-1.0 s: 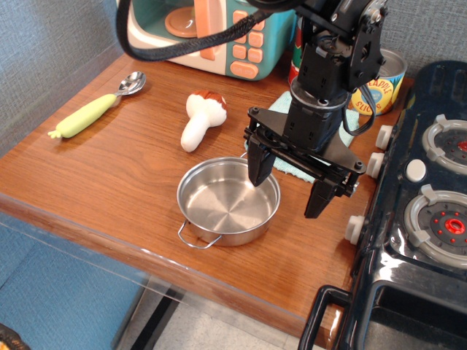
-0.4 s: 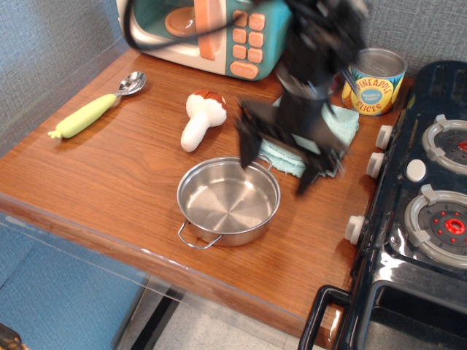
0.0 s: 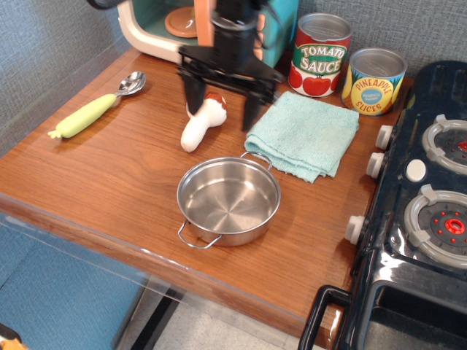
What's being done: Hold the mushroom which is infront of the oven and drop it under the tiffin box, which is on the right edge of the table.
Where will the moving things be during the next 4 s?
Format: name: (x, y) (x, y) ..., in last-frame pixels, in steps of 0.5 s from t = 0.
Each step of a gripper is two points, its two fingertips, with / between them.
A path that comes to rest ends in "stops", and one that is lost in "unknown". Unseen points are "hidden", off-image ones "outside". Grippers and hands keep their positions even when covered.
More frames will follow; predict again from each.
white toy mushroom with red-brown cap: (204, 118) (202, 117) (199, 113) (208, 106) (252, 152) (259, 162) (266, 173) (229, 201) (208, 202)
black robot gripper: (193, 114)/(247, 131) (173, 122)/(220, 133) (179, 131)/(212, 137) (190, 123)/(214, 130) (235, 168)/(260, 177) (238, 179)/(268, 191) (242, 190)/(275, 205) (220, 188)/(275, 208) (210, 187)/(271, 209)

